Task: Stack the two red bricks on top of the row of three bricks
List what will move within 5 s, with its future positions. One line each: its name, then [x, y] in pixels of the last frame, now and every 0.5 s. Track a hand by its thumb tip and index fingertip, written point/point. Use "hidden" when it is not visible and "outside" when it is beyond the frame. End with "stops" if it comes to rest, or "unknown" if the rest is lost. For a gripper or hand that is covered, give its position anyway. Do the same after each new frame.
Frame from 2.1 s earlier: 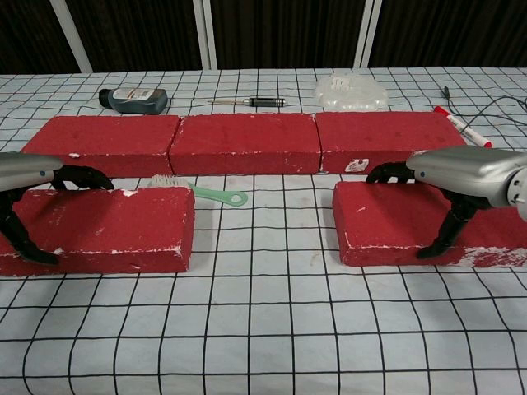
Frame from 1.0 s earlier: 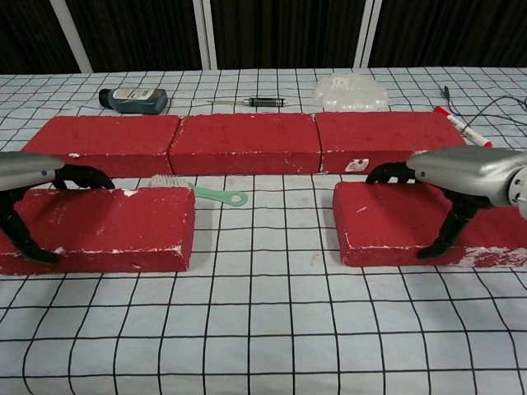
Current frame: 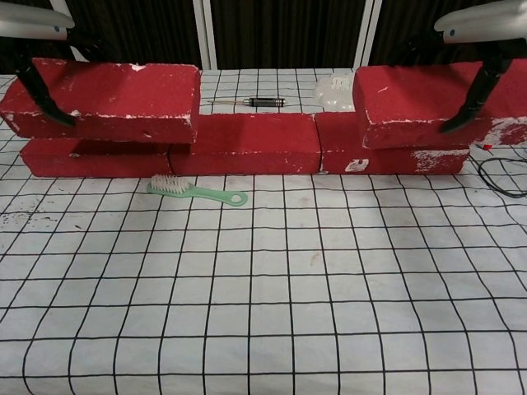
red brick with small chips: [104, 100] [147, 94] [146, 102] [146, 107] [152, 112] [158, 115] [161, 112] [163, 114] [163, 114] [169, 115] [168, 116]
red brick with large white scuff: [450, 103] [405, 99] [358, 117] [339, 116] [330, 113] [331, 112] [334, 113] [335, 115] stops
left robot hand: [74, 123]/[113, 64] [123, 111]/[158, 61] [123, 119]/[155, 70] [122, 124]/[158, 75] [127, 129]/[165, 80] [132, 131]/[172, 83] [137, 128]/[173, 80] [139, 130]/[175, 83] [140, 130]/[175, 83] [147, 132]/[179, 85] [146, 132]/[178, 85]
right robot hand: [441, 130]/[390, 65] [385, 115]/[356, 63] [338, 131]/[308, 84] [320, 131]/[289, 83] [312, 128]/[280, 80] [313, 127]/[282, 80] [316, 129]/[285, 81] [317, 130]/[287, 82] stops

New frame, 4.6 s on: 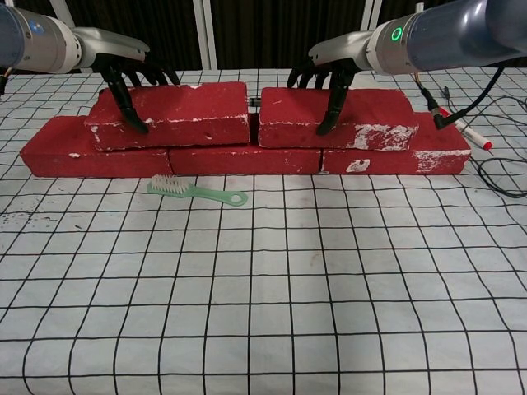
right robot hand: [318, 133]/[288, 86] [318, 134]/[287, 82] [319, 134]/[287, 79] [319, 135]/[287, 80] [322, 136]/[288, 82] [324, 135]/[289, 82] [324, 134]/[288, 81] [324, 132]/[290, 79] [326, 132]/[293, 78] stops

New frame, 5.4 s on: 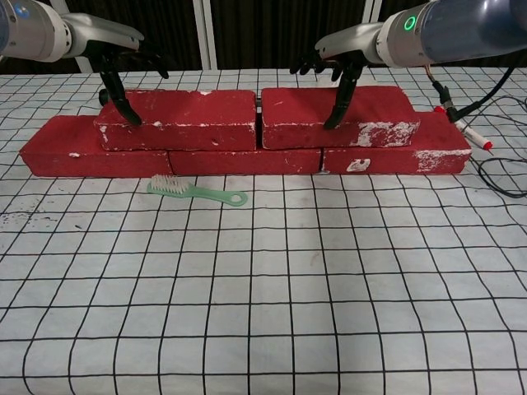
left robot hand: [140, 124]/[167, 77] [56, 121]/[85, 56] [0, 136]/[53, 91] [21, 170]/[78, 116] [38, 180]/[93, 121] [45, 179]/[99, 119] [49, 179]/[102, 116] [54, 178]/[105, 116] [51, 172]/[103, 111] [23, 154]/[79, 92] outside
right robot hand: [325, 127]/[291, 72] [355, 105]/[325, 39] [377, 104]/[347, 35] [388, 104]/[358, 37] [397, 105]/[365, 39] [401, 104]/[371, 38] [404, 105]/[375, 38] [407, 105]/[379, 37] [411, 103]/[383, 33] [432, 93]/[408, 21] [506, 79]/[490, 4]

